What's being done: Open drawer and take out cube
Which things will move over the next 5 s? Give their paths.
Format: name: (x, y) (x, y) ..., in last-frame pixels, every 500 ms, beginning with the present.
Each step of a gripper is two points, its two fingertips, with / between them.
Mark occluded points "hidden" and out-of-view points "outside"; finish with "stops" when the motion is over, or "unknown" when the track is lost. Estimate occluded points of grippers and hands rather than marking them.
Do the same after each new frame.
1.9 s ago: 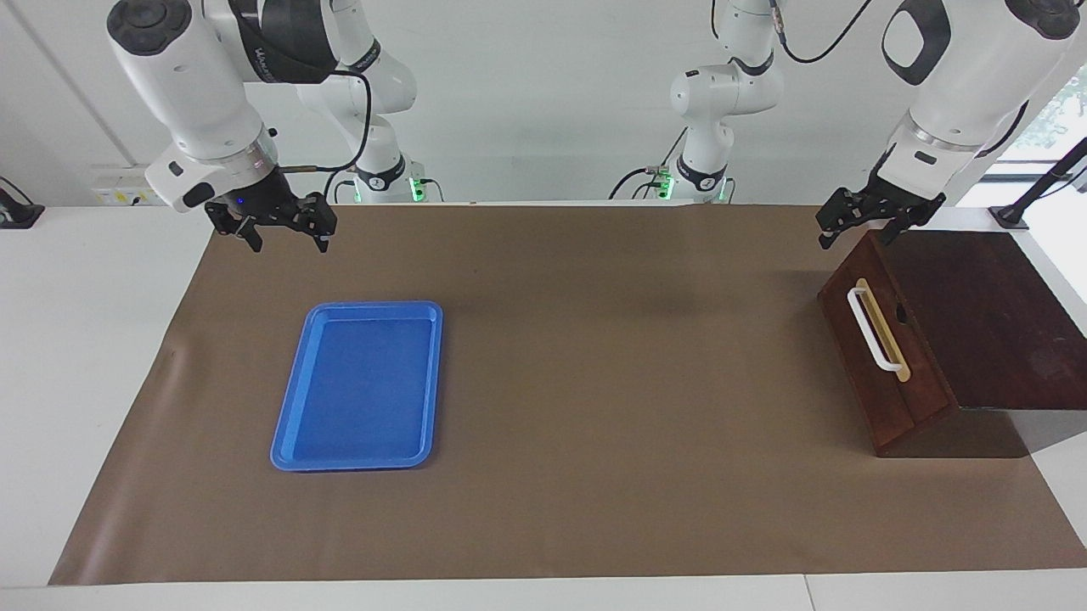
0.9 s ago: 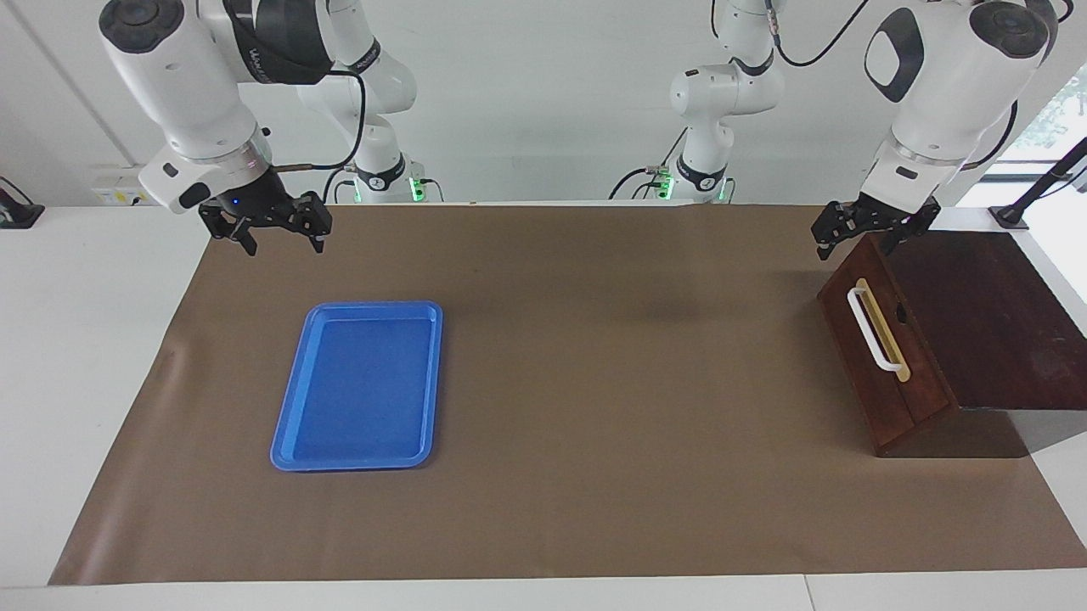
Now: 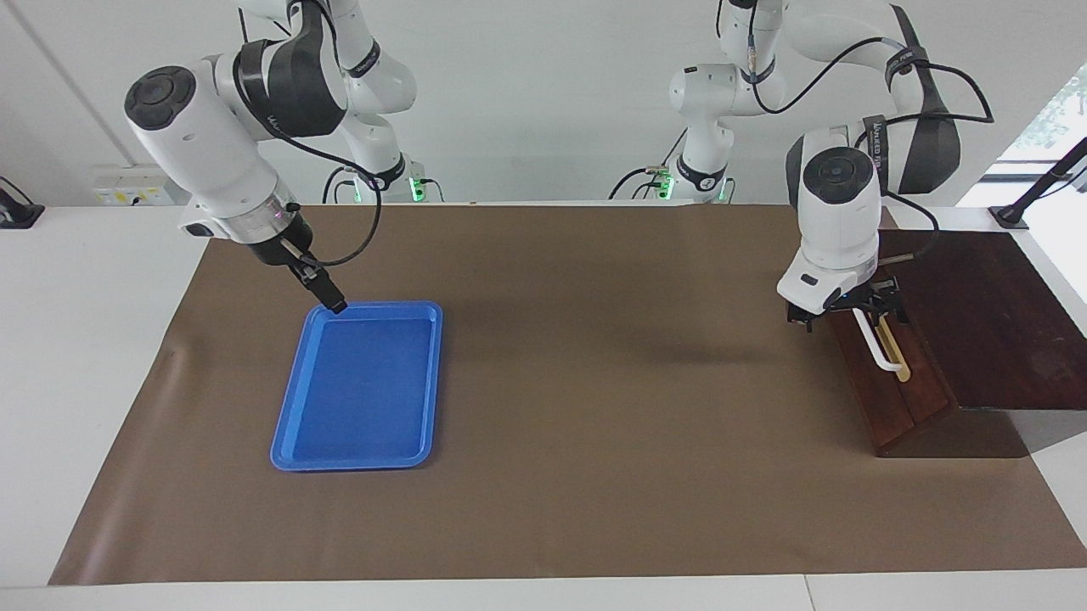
yellow cube: hidden hidden hidden hidden hidden (878, 321) (849, 322) (840, 322) stops
wooden drawer with white handle: (938, 338) (938, 338) (938, 338) (938, 338) (933, 338) (905, 338) (864, 338) (855, 338) stops
robot's left gripper: (813, 327)/(874, 320) (824, 338)/(884, 332) (828, 346)/(887, 341) (826, 349)/(884, 344) (822, 355)/(878, 346) (792, 360)/(846, 350) (735, 358)/(787, 351) (730, 356)/(783, 348) (782, 334)/(832, 314) (889, 325)/(896, 285) (878, 332)/(861, 289)
robot's right gripper: (312, 275)/(340, 309) (384, 292)/(398, 333) (454, 290)/(456, 338) (482, 289)/(488, 336) (483, 291)/(490, 338) (483, 291)/(491, 338) (486, 292)/(494, 338) (486, 293)/(495, 339) (511, 302)/(521, 348) (520, 309)/(530, 356) (520, 310)/(530, 356)

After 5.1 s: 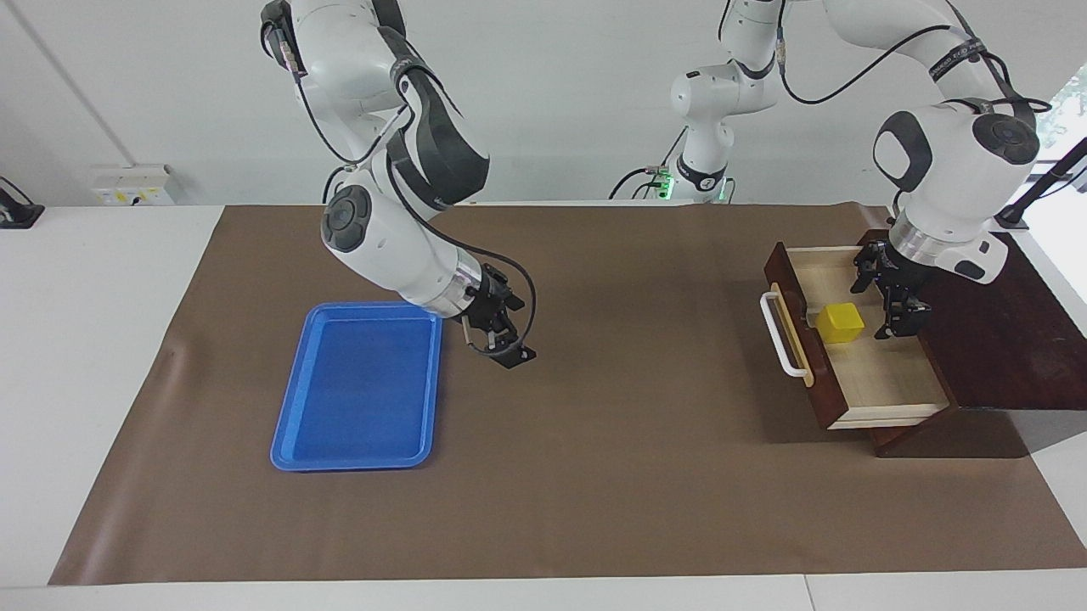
yellow cube: (839, 322) (839, 323) (836, 326) (836, 326) (836, 325) (836, 324) (855, 315) (792, 300) (683, 294) (652, 304) (650, 307)
robot's left gripper: (883, 336)/(859, 294) (892, 343)/(860, 303) (874, 345)/(845, 305) (866, 342)/(838, 301) (862, 340)/(830, 301) (858, 337)/(833, 307) (873, 328)/(852, 305) (819, 311)/(803, 285) (702, 306)/(693, 280) (667, 319)/(660, 293) (669, 320)/(660, 294)

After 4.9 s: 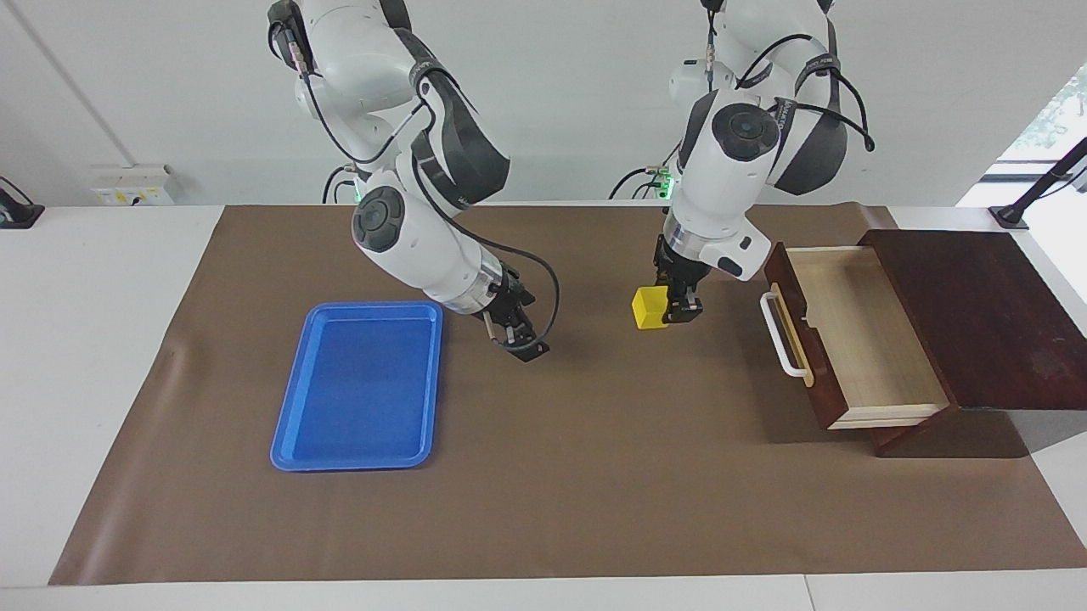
yellow cube: (650, 307) (650, 307) (650, 312) (649, 314) (648, 314) (647, 313) (647, 312) (646, 312) (644, 312) (645, 312) (626, 327)
robot's left gripper: (669, 320)/(661, 294) (669, 321)/(660, 295) (669, 325)/(659, 300) (667, 326)/(657, 301) (667, 326)/(656, 301) (666, 326)/(656, 300) (665, 326)/(655, 300) (663, 325)/(653, 300) (661, 325)/(651, 299) (666, 330)/(651, 291) (718, 343)/(694, 299)
robot's right gripper: (532, 305)/(544, 350) (577, 291)/(591, 333) (595, 282)/(609, 324) (610, 290)/(624, 331) (615, 289)/(629, 331) (626, 294)/(639, 335) (630, 295)/(643, 335) (636, 293)/(650, 329) (638, 301)/(647, 327) (637, 302)/(646, 328) (628, 311)/(635, 337)

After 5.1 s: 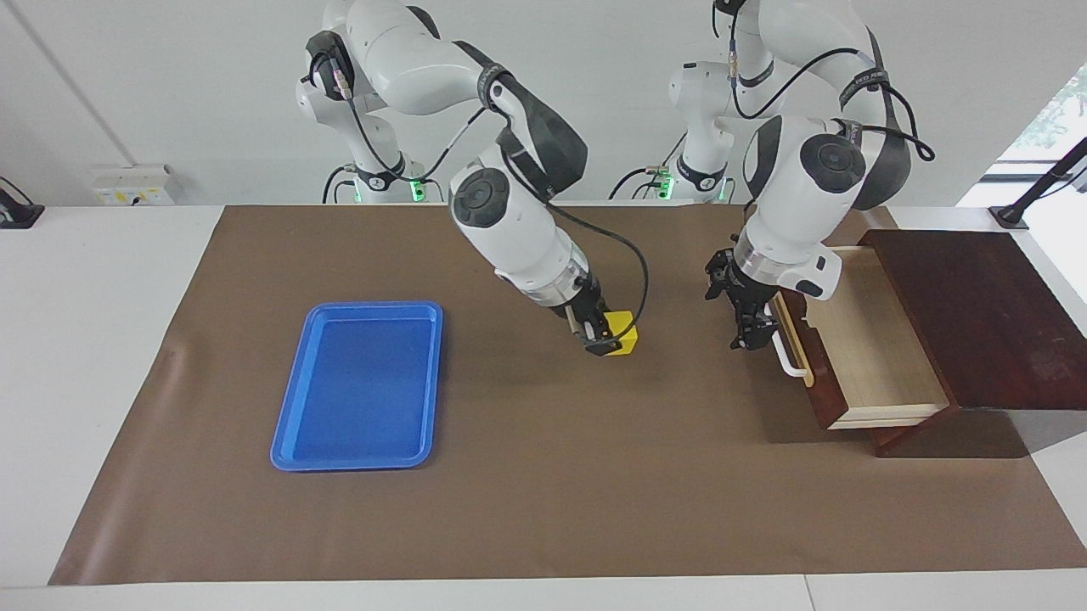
yellow cube: (618, 333) (498, 375) (388, 378) (353, 377) (354, 373) (357, 368) stops
wooden drawer with white handle: (854, 338) (854, 338) (856, 337) (870, 333) (903, 334) (929, 337) (936, 338) stops
robot's left gripper: (735, 345)/(711, 300) (765, 343)/(744, 301) (790, 341)/(771, 298) (813, 341)/(797, 298) (857, 337)/(839, 294) (881, 332)/(864, 290) (891, 327)/(875, 285) (900, 312)/(887, 270) (881, 287)/(887, 247) (853, 256)/(891, 229) (833, 239)/(878, 226)
robot's right gripper: (608, 322)/(615, 349) (494, 364)/(496, 393) (381, 367)/(381, 394) (352, 366)/(350, 392) (355, 361)/(353, 386) (357, 358)/(355, 383) (360, 356)/(358, 381) (359, 344)/(357, 384) (328, 294)/(343, 328) (290, 254)/(335, 269) (268, 240)/(324, 240)

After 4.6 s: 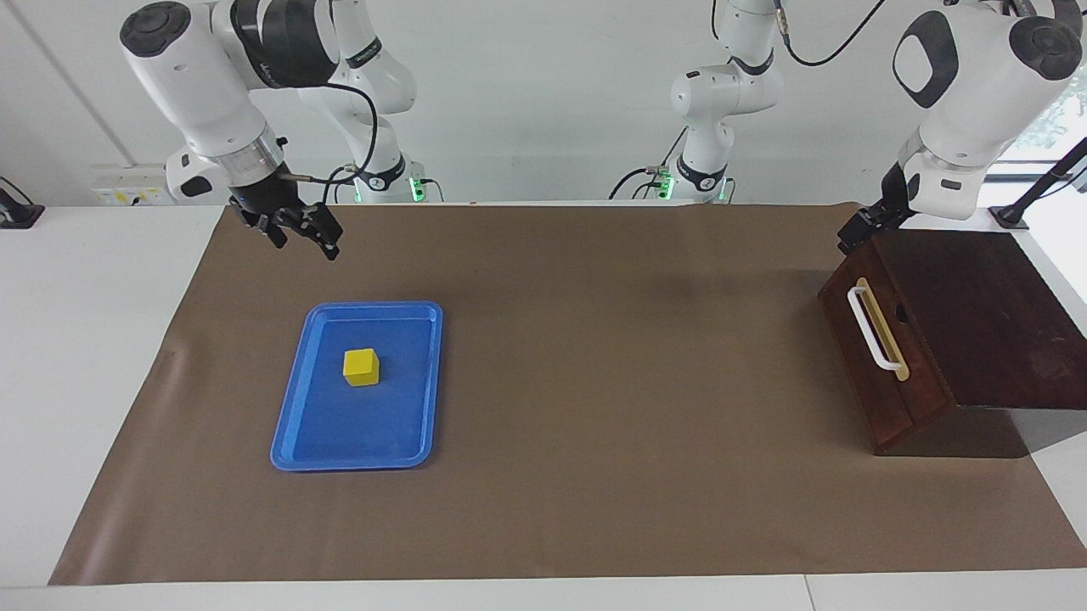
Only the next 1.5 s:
robot's left gripper: (846, 249)/(889, 227) (832, 233)/(879, 221) (840, 228)/(889, 219) (843, 225)/(892, 216)
robot's right gripper: (284, 244)/(332, 254) (263, 241)/(320, 239) (259, 240)/(318, 239) (252, 239)/(311, 239)

